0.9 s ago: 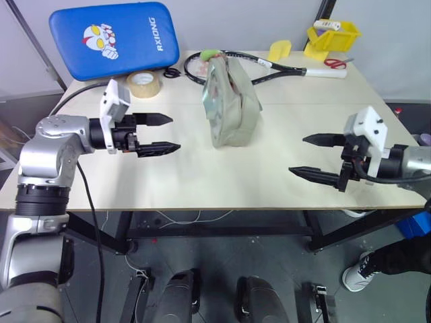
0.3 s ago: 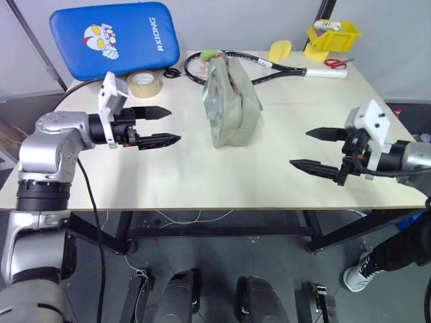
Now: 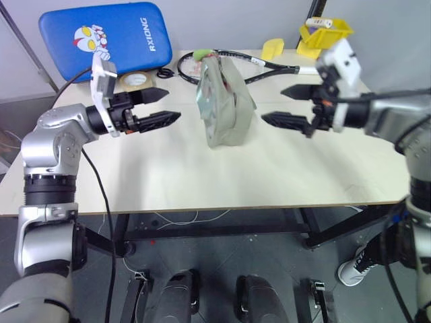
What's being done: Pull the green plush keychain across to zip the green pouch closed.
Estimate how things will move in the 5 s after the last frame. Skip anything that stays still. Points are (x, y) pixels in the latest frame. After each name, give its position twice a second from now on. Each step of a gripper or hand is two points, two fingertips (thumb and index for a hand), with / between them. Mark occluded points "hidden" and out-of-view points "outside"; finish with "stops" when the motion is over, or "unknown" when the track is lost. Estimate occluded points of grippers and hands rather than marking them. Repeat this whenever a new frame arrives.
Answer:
green pouch with clear window: (226, 102) (226, 100) (224, 101) (226, 129) (227, 129) (229, 135) (230, 143) stops
green plush keychain: (203, 55) (203, 52) (192, 52) (175, 102) (175, 100) (176, 111) (174, 134) (173, 134) (177, 131) (181, 127) (204, 109)
left gripper: (170, 92)/(181, 114) (166, 88)/(178, 110) (166, 90)/(178, 113) (170, 92)/(182, 115) (171, 94)/(183, 118) (172, 96)/(183, 120) (171, 96)/(182, 120) (168, 107)/(175, 133) (173, 123)/(179, 147) (178, 127)/(184, 141) (200, 106)/(206, 119)
right gripper: (280, 92)/(261, 117) (206, 87)/(201, 92) (228, 94)/(222, 98) (265, 114)/(259, 135) (243, 112)/(238, 124) (228, 113)/(223, 121) (228, 120)/(226, 137) (275, 131)/(270, 147) (278, 130)/(272, 139) stops
human hand: outside outside outside outside outside (409, 104)/(408, 106) (418, 113)/(416, 113) outside (397, 92)/(393, 92) outside outside

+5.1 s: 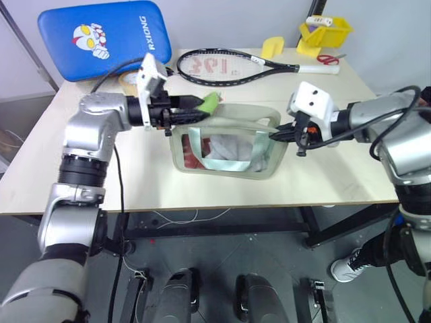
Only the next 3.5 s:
green plush keychain: (209, 105) (209, 110) (209, 112) (213, 114) (236, 100) (327, 118) (301, 153) (291, 162)
left gripper: (205, 102)/(211, 114) (176, 98)/(185, 127) (178, 124)/(181, 129) (182, 124)/(185, 129) (182, 124)/(185, 129) (182, 126)/(186, 131) (180, 126)/(183, 131) (180, 127)/(185, 137)
right gripper: (275, 128)/(269, 137) (274, 127)/(267, 135) (273, 125)/(265, 139) (213, 108)/(203, 140) (237, 100)/(232, 106) (326, 120)/(322, 127) (301, 152)/(298, 159) (319, 118)/(300, 136)
human hand: outside outside outside (412, 114)/(407, 116) (413, 110)/(409, 111) (399, 103)/(393, 104) (411, 110)/(405, 111) outside

